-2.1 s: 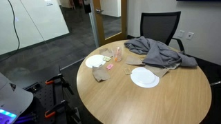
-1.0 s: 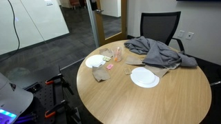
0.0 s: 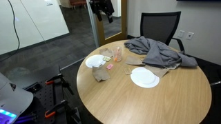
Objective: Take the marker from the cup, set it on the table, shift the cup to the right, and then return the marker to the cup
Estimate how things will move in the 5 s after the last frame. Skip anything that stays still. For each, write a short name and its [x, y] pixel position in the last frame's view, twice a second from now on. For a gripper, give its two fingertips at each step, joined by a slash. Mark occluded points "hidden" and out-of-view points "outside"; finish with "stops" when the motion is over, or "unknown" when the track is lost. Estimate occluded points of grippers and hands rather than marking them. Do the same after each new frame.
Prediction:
gripper: [112, 22]/[102, 21] [115, 31]/[106, 29] [115, 36]/[107, 34] [116, 42]/[109, 39] [116, 44]/[112, 42] [117, 46]/[113, 44] [118, 48]/[114, 46] [119, 49]/[116, 48] [120, 50]/[117, 49] [120, 50]/[118, 49] [119, 48]/[117, 48]

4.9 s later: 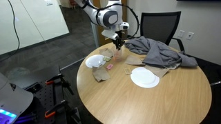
orange marker: [117, 53] [116, 45] [116, 35] [113, 27] [108, 32] [109, 43] [110, 54] [111, 65] [114, 69] [116, 72] [116, 73]
gripper: [119, 49]/[118, 49] [118, 42]/[116, 41] [118, 30]/[116, 30] [115, 20]/[113, 20] [111, 25]/[109, 25] [111, 40]/[109, 39] [110, 53]/[108, 53] [114, 60]/[112, 59] [118, 63]/[116, 63] [119, 66]/[117, 66] [120, 67]/[118, 67]

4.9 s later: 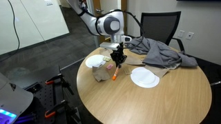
gripper: [120, 67]/[118, 67] [122, 67]/[116, 65] [125, 60]/[116, 57] [127, 49]/[118, 46] [125, 43]/[117, 40] [123, 43]/[116, 39] [122, 48]/[115, 44] [122, 54]/[116, 49] [122, 56]/[116, 52] [121, 54]/[119, 53] [121, 51]/[120, 51]

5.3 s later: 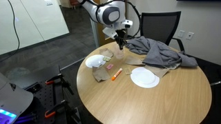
clear plastic cup: [118, 51] [121, 46] [121, 47] [121, 54] [124, 62] [126, 70] [128, 77] [129, 81] [130, 81] stops
gripper: [121, 49]/[121, 49] [124, 43]/[124, 42] [122, 45]/[122, 45] [122, 53]/[122, 52] [125, 62]/[125, 62] [125, 71]/[125, 71] [124, 79]/[124, 79] [128, 85]/[128, 84] [129, 85]/[129, 84] [131, 85]/[131, 80] [135, 81]/[134, 69]

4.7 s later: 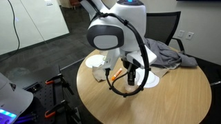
gripper: [132, 85]/[132, 76] [137, 72]/[134, 59] [130, 51]/[123, 42] [125, 45]/[114, 39] [120, 47]/[109, 42] [118, 53]/[108, 48] [118, 62]/[109, 56] [116, 66]/[108, 60] [116, 69]/[108, 63] [117, 67]/[109, 62] [122, 66]/[112, 62]

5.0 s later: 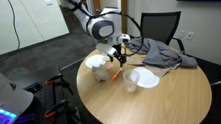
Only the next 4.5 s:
orange marker: [117, 74] [117, 74] [117, 74] [117, 74] [117, 73] [117, 68] [116, 59] [116, 50] [115, 47] [121, 48]
gripper: [122, 66]/[112, 62] [124, 71]/[114, 66] [123, 73]/[114, 68] [121, 74]/[115, 71] [120, 73]/[118, 72] [119, 69]/[117, 67] [122, 58]/[121, 57] [119, 50]/[118, 49] [119, 47]/[117, 46] [124, 48]/[123, 47]

